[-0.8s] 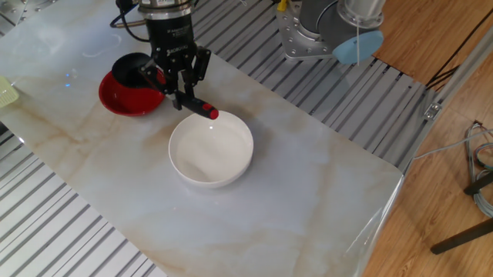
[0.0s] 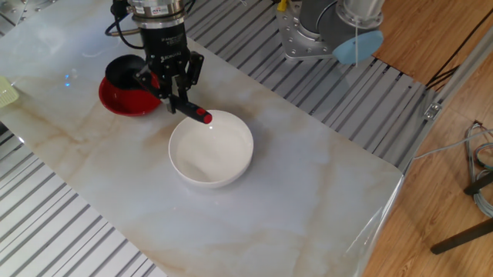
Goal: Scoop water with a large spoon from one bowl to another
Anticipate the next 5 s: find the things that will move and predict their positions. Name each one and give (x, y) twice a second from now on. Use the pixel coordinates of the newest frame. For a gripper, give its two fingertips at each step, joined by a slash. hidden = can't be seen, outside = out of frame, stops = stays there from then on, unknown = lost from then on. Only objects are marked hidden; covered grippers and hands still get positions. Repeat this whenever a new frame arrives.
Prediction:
black ladle with red-tipped handle: (153, 88) (151, 92) (150, 98) (152, 100) (155, 102) (155, 103) (154, 102) (152, 102) stops
gripper: (180, 108)/(179, 108) (178, 110)/(178, 110) (176, 118)/(176, 118) (177, 120)/(177, 120) (179, 122)/(179, 122) (180, 122)/(179, 123) (180, 121)/(179, 121) (184, 118)/(170, 124) (186, 113)/(162, 123) (180, 101)/(155, 111) (162, 96)/(161, 96)

